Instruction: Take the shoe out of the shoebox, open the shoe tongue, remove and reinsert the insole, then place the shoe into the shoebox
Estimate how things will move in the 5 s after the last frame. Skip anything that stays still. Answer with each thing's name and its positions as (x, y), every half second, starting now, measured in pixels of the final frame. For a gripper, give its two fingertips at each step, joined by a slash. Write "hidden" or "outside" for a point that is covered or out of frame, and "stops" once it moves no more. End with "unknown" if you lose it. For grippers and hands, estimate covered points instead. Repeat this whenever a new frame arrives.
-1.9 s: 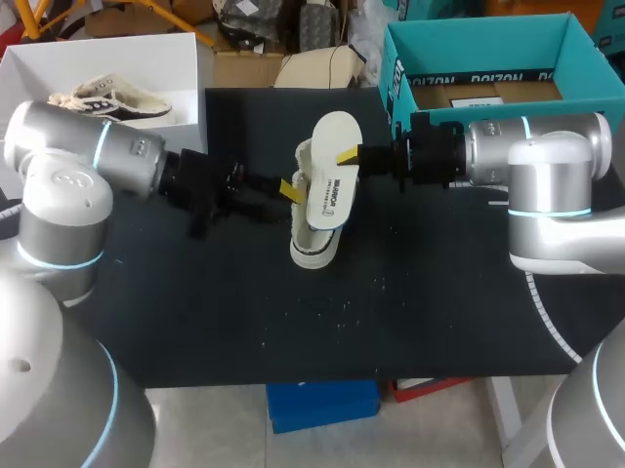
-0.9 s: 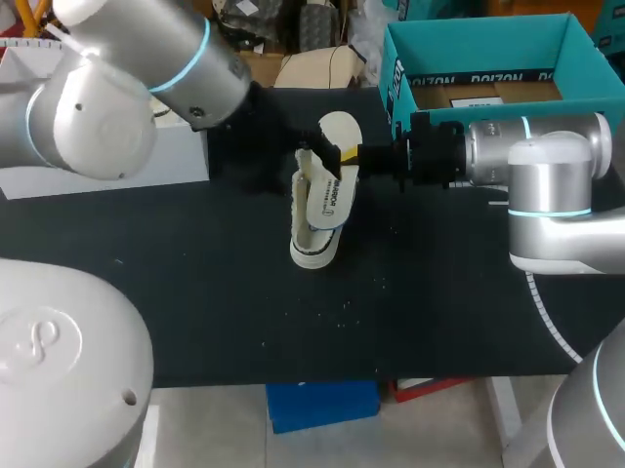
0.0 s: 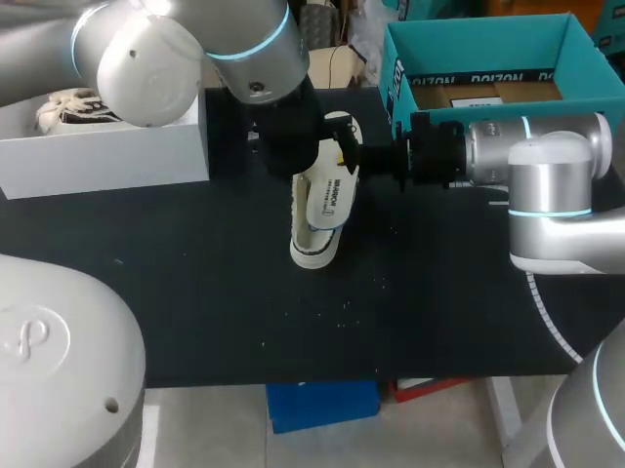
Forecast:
robot's left gripper: (352, 171)/(297, 179) (350, 131)/(297, 138) (355, 97)/(305, 103) (368, 78)/(320, 83) (375, 88)/(324, 93) (375, 130)/(322, 137) (369, 161)/(314, 165) (368, 162)/(314, 174) (331, 156)/(286, 181) (314, 154)/(287, 190) (290, 160)/(285, 198)

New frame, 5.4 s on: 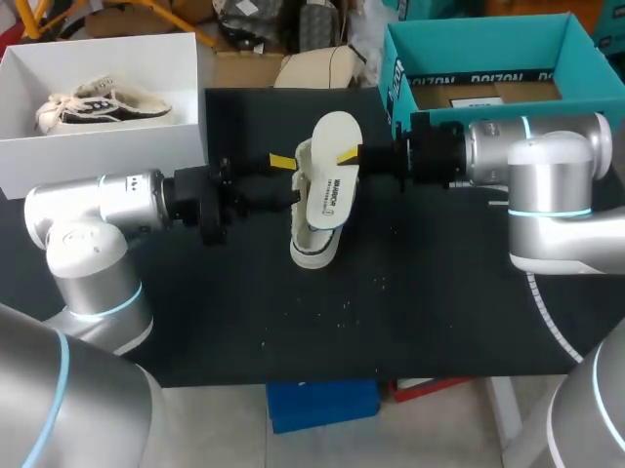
white insole with blue underside: (333, 171) (333, 171) (334, 171) (332, 175) (323, 190) (304, 213) (306, 224) (301, 243) (296, 240) (299, 234) (305, 225)
robot's left gripper: (293, 166)/(299, 195) (316, 173)/(318, 190) (332, 172)/(332, 183) (338, 175)/(338, 177) (325, 197)/(325, 199) (308, 217)/(307, 220) (311, 227)/(310, 230) (306, 246)/(304, 249) (299, 253)/(297, 256) (298, 245)/(296, 247) (306, 237)/(303, 239)
robot's right gripper: (336, 162)/(336, 164) (336, 162)/(336, 164) (336, 162)/(336, 164) (336, 160)/(337, 164) (347, 153)/(356, 179) (363, 153)/(380, 179) (365, 168)/(388, 181) (385, 191)/(411, 190) (391, 197)/(417, 194) stops

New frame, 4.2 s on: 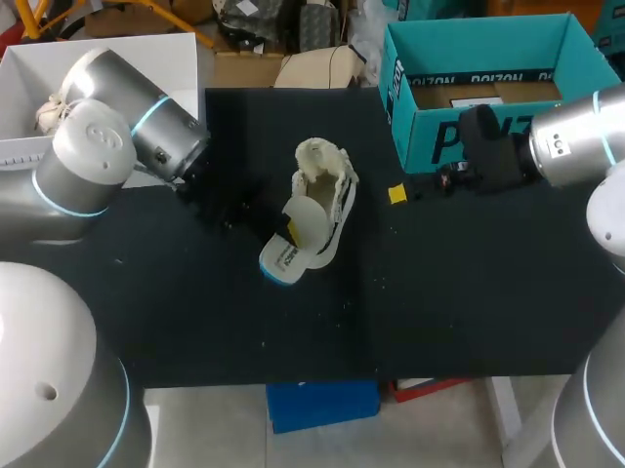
white insole with blue underside: (295, 239) (301, 230) (307, 221) (313, 216) (316, 214) (317, 214) (319, 214) stops
robot's left gripper: (299, 246)/(296, 248) (300, 245)/(297, 247) (313, 226)/(310, 228) (321, 218)/(319, 220) (327, 213)/(314, 221) (316, 226)/(311, 228) (318, 227)/(314, 229) (323, 221)/(320, 223) (324, 221)/(321, 223) (320, 236)/(317, 237) (328, 217)/(307, 228)

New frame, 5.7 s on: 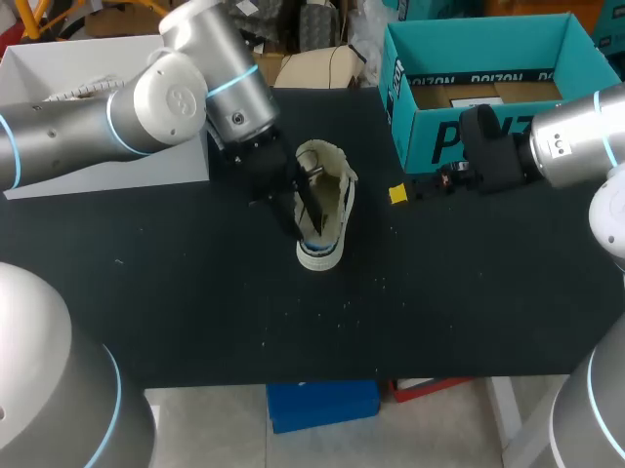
robot's left gripper: (322, 234)/(307, 240) (309, 241)/(309, 241) (308, 245)/(308, 245) (306, 234)/(306, 234) (318, 240)/(318, 240) (329, 200)/(329, 200) (296, 130)/(296, 130) (315, 116)/(315, 116) (337, 124)/(337, 124) (329, 151)/(329, 151) (336, 188)/(336, 188)

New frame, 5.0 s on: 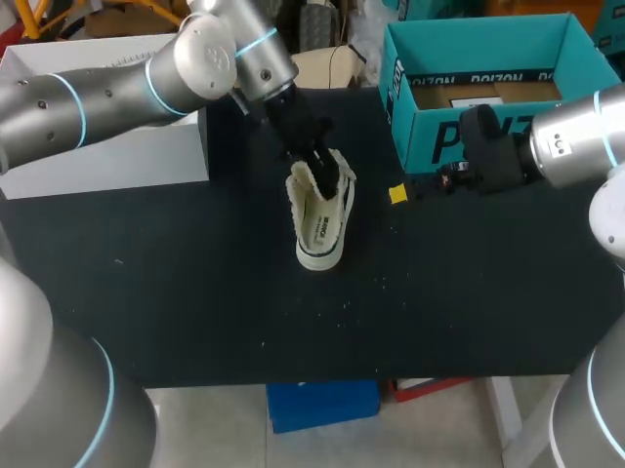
robot's left gripper: (336, 188)/(336, 188) (333, 159)/(333, 159) (300, 159)/(300, 159) (317, 178)/(317, 178) (308, 178)/(308, 178) (293, 152)/(281, 162) (296, 145)/(262, 178) (288, 145)/(260, 181) (248, 147)/(229, 182) (231, 154)/(217, 192) (231, 155)/(217, 194)
robot's right gripper: (391, 196)/(417, 194) (391, 196)/(417, 194) (391, 196)/(417, 194) (391, 196)/(417, 194) (391, 196)/(417, 194) (391, 196)/(417, 194) (391, 196)/(417, 194) (391, 196)/(417, 194) (391, 196)/(417, 194) (383, 194)/(411, 186) (359, 178)/(395, 168)

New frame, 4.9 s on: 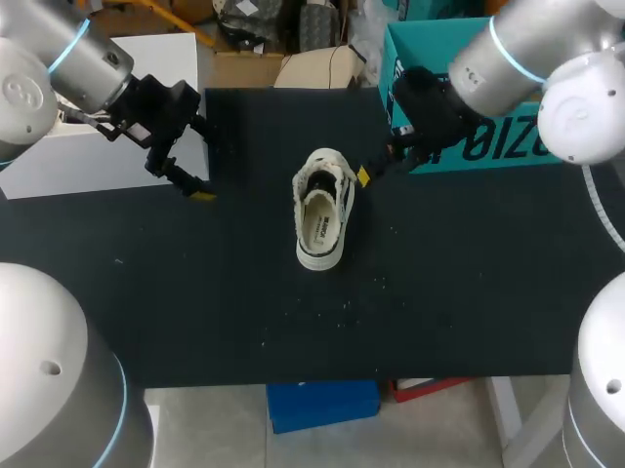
white canvas sneaker: (323, 208) (323, 208) (323, 208) (323, 208) (323, 208) (323, 208) (323, 208) (323, 208) (324, 203) (334, 168) (360, 101)
white insole with blue underside: (321, 214) (321, 214) (321, 214) (321, 214) (321, 214) (321, 214) (321, 214) (321, 214) (323, 210) (334, 175) (366, 109)
robot's right gripper: (362, 182)/(397, 172) (345, 171)/(389, 170) (329, 176)/(378, 172) (330, 183)/(359, 180) (331, 182)/(359, 179) (331, 190)/(353, 188) (335, 201)/(356, 200) (333, 207)/(351, 206) (342, 213)/(342, 213) (355, 178)/(355, 178) (379, 92)/(380, 92)

